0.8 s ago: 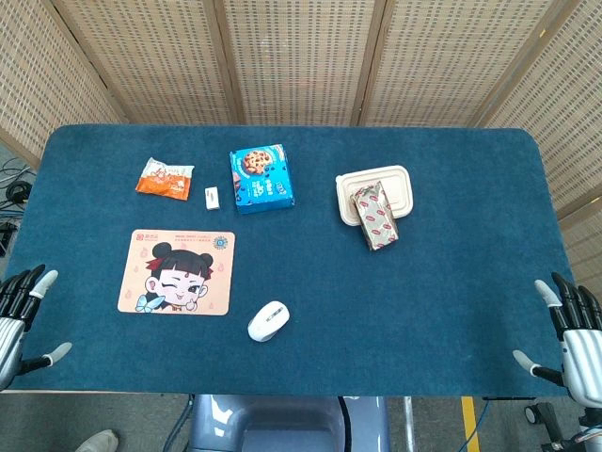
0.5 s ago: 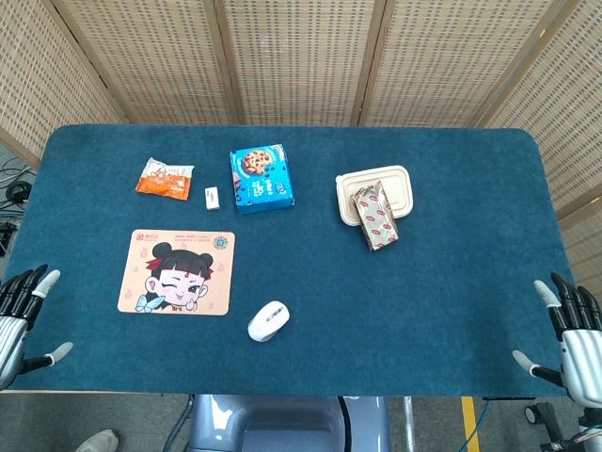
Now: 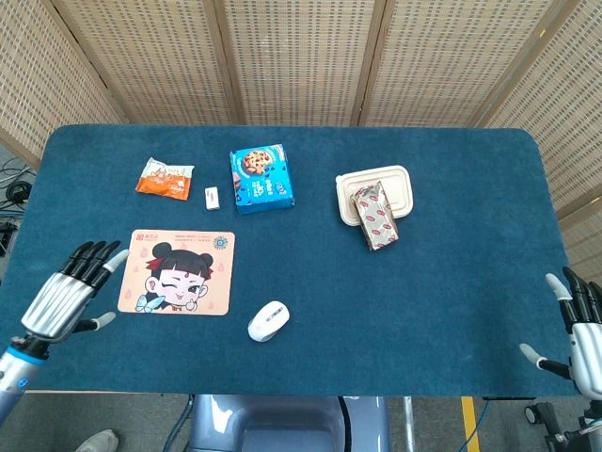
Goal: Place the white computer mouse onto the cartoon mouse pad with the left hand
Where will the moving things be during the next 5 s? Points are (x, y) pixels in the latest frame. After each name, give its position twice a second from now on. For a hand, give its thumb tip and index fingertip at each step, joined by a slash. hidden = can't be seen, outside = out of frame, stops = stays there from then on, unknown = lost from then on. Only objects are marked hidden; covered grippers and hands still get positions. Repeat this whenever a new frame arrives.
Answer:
white computer mouse: (268, 321) (268, 321) (268, 321) (277, 324) (284, 326) (285, 325) (265, 313) (212, 288) (172, 275) (178, 271) (181, 269)
left robot hand: (114, 315)/(128, 251) (209, 293)/(245, 267) (270, 320)/(302, 310) (282, 337)/(320, 330) (292, 350)/(330, 346) (290, 350)/(314, 345) (270, 337)/(290, 334) (219, 310)/(238, 308) (181, 295)/(197, 291) (184, 291)/(201, 287) (186, 292)/(207, 285)
right robot hand: (521, 345)/(547, 275) (534, 335)/(567, 266) (546, 331)/(584, 264) (551, 330)/(590, 263) (555, 329)/(597, 263) (559, 329)/(600, 262) (558, 329)/(600, 263) (554, 330)/(594, 264) (550, 329)/(588, 263) stops

